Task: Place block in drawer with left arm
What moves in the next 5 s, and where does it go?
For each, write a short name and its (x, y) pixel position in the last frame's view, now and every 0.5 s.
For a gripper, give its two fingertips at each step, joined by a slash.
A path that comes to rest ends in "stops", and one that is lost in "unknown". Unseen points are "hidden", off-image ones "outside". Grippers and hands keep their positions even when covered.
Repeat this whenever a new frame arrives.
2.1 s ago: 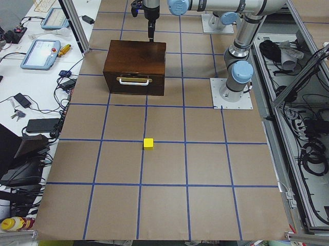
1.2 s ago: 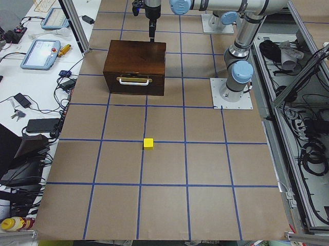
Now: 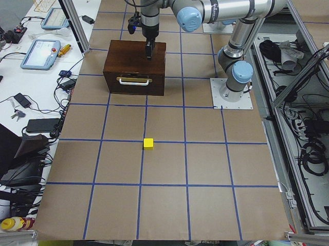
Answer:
wooden drawer with white handle: (134, 81) (134, 81) (134, 81) (134, 81) (134, 81) (134, 81) (134, 81) (134, 82) (134, 83) (133, 87) (133, 90)
robot's left gripper: (150, 61)/(153, 50) (153, 87)/(152, 73) (147, 93)/(146, 79) (141, 96)/(142, 81) (138, 97)/(140, 82) (138, 97)/(139, 83) (136, 98)/(138, 84) (135, 99)/(137, 85) (137, 104)/(138, 90) (138, 110)/(139, 95) (140, 117)/(141, 102)

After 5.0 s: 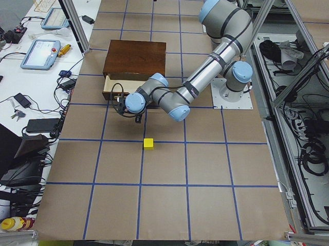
robot's left gripper: (140, 117)/(141, 102) (140, 118)/(142, 103) (142, 111)/(144, 96) (154, 94)/(156, 78) (160, 73)/(159, 58) (154, 49)/(153, 38) (153, 43)/(153, 33) (153, 42)/(153, 32) (153, 45)/(154, 34) (152, 61)/(156, 49) (156, 88)/(164, 75)

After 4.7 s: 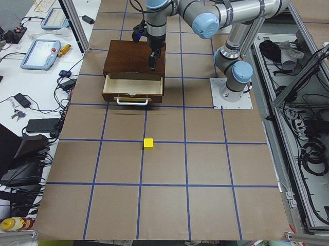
robot's left gripper: (153, 71)/(158, 59) (156, 98)/(167, 86) (152, 121)/(169, 114) (145, 137)/(162, 134) (143, 141)/(160, 138) (142, 140)/(158, 139) (143, 142)/(158, 141) (142, 144)/(157, 142) (143, 144)/(157, 143) (145, 144)/(154, 144) (145, 144)/(154, 144)

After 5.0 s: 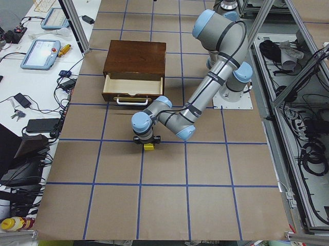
yellow block: (149, 144) (149, 144) (149, 144) (146, 133) (143, 119) (140, 105) (134, 84) (134, 85) (134, 87) stops
robot's left gripper: (145, 144)/(154, 144) (145, 144)/(154, 144) (145, 144)/(153, 144) (142, 141)/(152, 141) (139, 129)/(149, 129) (135, 105)/(145, 105) (130, 83)/(140, 84) (131, 85)/(140, 85) (131, 88)/(140, 88) (129, 88)/(140, 88) (129, 74)/(145, 74)

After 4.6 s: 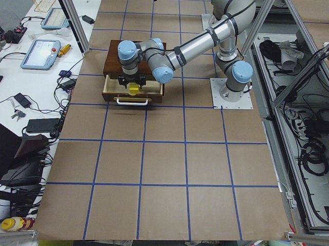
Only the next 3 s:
robot's left gripper: (128, 87)/(141, 87) (131, 72)/(147, 71) (143, 56)/(158, 51) (147, 46)/(156, 37) (150, 39)/(153, 30) (151, 38)/(153, 28) (152, 37)/(153, 27)

